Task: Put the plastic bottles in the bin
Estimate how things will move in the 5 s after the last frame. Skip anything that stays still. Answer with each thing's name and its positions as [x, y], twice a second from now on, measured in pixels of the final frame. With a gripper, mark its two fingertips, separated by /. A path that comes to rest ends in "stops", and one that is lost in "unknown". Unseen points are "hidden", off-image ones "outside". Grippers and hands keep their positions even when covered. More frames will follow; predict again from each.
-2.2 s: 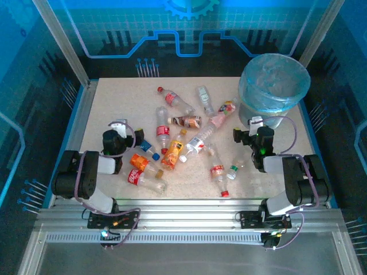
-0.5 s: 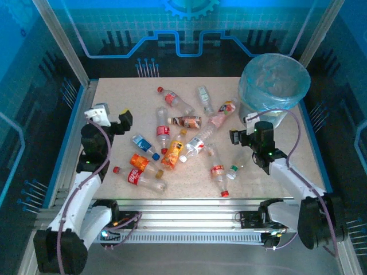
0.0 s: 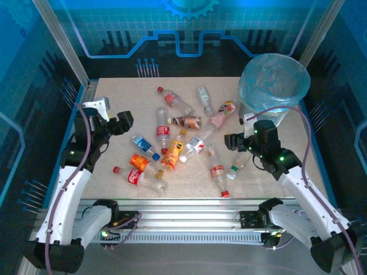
clear bottle with orange-red label and red cap: [217, 170] [217, 170] [217, 170] [217, 170] [218, 171] [217, 171] [219, 159] [232, 102] [245, 59] hidden [254, 55]
robot's left gripper: [111, 117]/[129, 113] [123, 143]/[138, 138] [149, 149]/[164, 151] [161, 148]/[175, 156] [163, 150]/[177, 160] [164, 148]/[178, 158] [166, 135]/[179, 146] [184, 97]/[199, 109] [209, 73]/[223, 84] [212, 73]/[228, 84] [213, 75]/[228, 86]
robot's right gripper: [228, 135]/[244, 131] [211, 141]/[226, 135] [204, 149]/[219, 144] [200, 152]/[215, 147] [202, 155]/[216, 151] [204, 154]/[214, 151] [207, 143]/[217, 139] [228, 80]/[240, 78] [242, 32]/[256, 31] [247, 19]/[260, 18] [246, 32]/[258, 32]

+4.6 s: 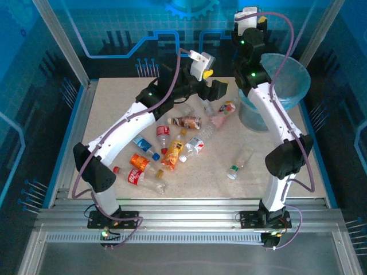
robot's left gripper: [212, 73]/[228, 84] [213, 77]/[228, 87] [213, 77]/[228, 87] [211, 78]/[226, 88] [180, 102]/[197, 111] [115, 149]/[135, 143] [73, 161]/[94, 146] [63, 163]/[86, 147] [74, 158]/[98, 146] stops
robot's right gripper: [247, 20]/[260, 19] [246, 36]/[258, 35] [244, 38]/[262, 38] [242, 40]/[260, 40] [205, 63]/[223, 58] [148, 132]/[157, 123] [125, 169]/[133, 157] [126, 177]/[133, 166] [134, 184]/[141, 172] [134, 185]/[142, 172] [134, 186]/[141, 175]

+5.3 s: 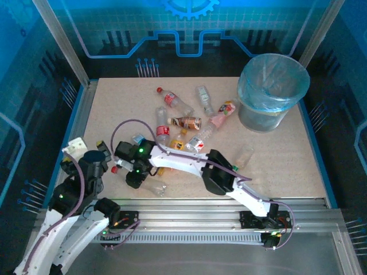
large Coca-Cola bottle: [139, 180] [175, 127] [211, 73] [242, 30] [256, 32] [250, 41] [258, 60] [266, 80] [272, 95] stops
robot's left gripper: [72, 155]/[97, 143] [98, 119]/[123, 115] [158, 96]/[178, 99] [178, 94]/[196, 98] [183, 92]/[201, 96] [183, 92]/[201, 96] [183, 92]/[201, 96] [183, 92]/[201, 96] [175, 94]/[194, 98] [149, 126]/[169, 131] [150, 141]/[169, 147]
robot's right gripper: [135, 184]/[141, 175] [153, 125]/[161, 118] [217, 48]/[229, 46] [235, 34]/[246, 34] [251, 29]/[261, 29] [245, 43]/[256, 43] [244, 49]/[261, 49] [243, 51]/[262, 53] [217, 52]/[237, 50] [191, 110]/[206, 107] [198, 126]/[215, 130]

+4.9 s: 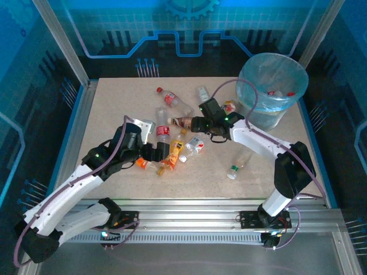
clear water bottle with white cap: [198, 142] [198, 142] [198, 138] [201, 123] [204, 108] [215, 84] [240, 48] [256, 39] [264, 44] hidden hidden
robot's left gripper: [148, 141]/[167, 146] [157, 145]/[176, 153] [160, 144]/[179, 153] [162, 143]/[180, 152] [165, 132]/[184, 141] [180, 102]/[200, 113] [185, 101]/[205, 112] [189, 104]/[208, 114] [194, 101]/[213, 111] stops
robot's right gripper: [196, 126]/[213, 128] [201, 125]/[216, 132] [204, 128]/[217, 135] [207, 132]/[218, 138] [204, 119]/[215, 123] [215, 47]/[231, 48] [244, 18]/[258, 20] [250, 17]/[264, 19] [262, 18]/[279, 20] [259, 22]/[279, 24] [241, 22]/[263, 24]

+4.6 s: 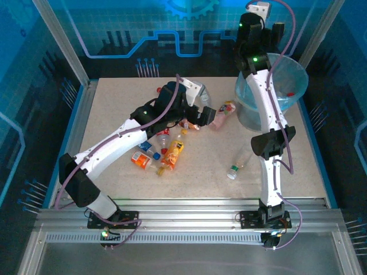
juice bottle with yellow-orange label: [174, 150] [174, 150] [174, 150] [174, 150] [174, 150] [174, 150] [177, 147] [183, 138] [209, 113] [244, 66] [258, 39]
robot's left gripper: [195, 101]/[213, 111] [190, 101]/[209, 111] [151, 125]/[172, 131] [137, 151]/[158, 154] [139, 153]/[160, 155] [141, 150]/[162, 152] [143, 149]/[163, 150] [147, 136]/[168, 138] [182, 101]/[202, 105] [227, 65]/[243, 70] [237, 60]/[250, 62]
robot's right gripper: [259, 22]/[279, 25] [228, 25]/[250, 25] [175, 104]/[188, 99] [177, 130]/[188, 130] [181, 129]/[190, 131] [180, 131]/[187, 134] [181, 132]/[186, 134] [188, 119]/[192, 120] [213, 84]/[219, 84] [244, 34]/[253, 33] [260, 12]/[268, 12]

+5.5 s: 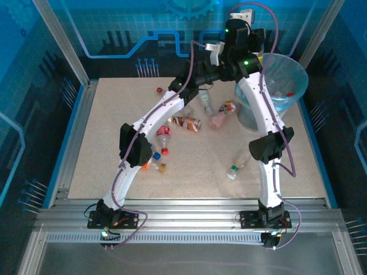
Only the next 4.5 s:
juice bottle with yellow-orange label: [256, 54] hidden hidden hidden hidden [261, 99] [261, 99] [261, 99] [261, 99] hidden
clear bottle with red label and red cap: [163, 129] [163, 129] [163, 129] [163, 129] [163, 129] [163, 129] [163, 129] [166, 130] [165, 123] [197, 78]
robot's left gripper: [233, 64]/[245, 64] [234, 65]/[246, 65] [231, 68]/[243, 68] [208, 79]/[223, 80] [175, 112]/[193, 117] [126, 140]/[147, 141] [122, 145]/[143, 145] [121, 145]/[142, 145] [120, 145]/[142, 145] [141, 108]/[164, 110]
robot's right gripper: [254, 33]/[260, 32] [253, 36]/[266, 37] [250, 41]/[262, 41] [222, 55]/[235, 53] [180, 102]/[191, 97] [169, 114]/[179, 111] [157, 112]/[169, 110] [157, 121]/[169, 119] [156, 119]/[164, 118] [175, 51]/[185, 49]

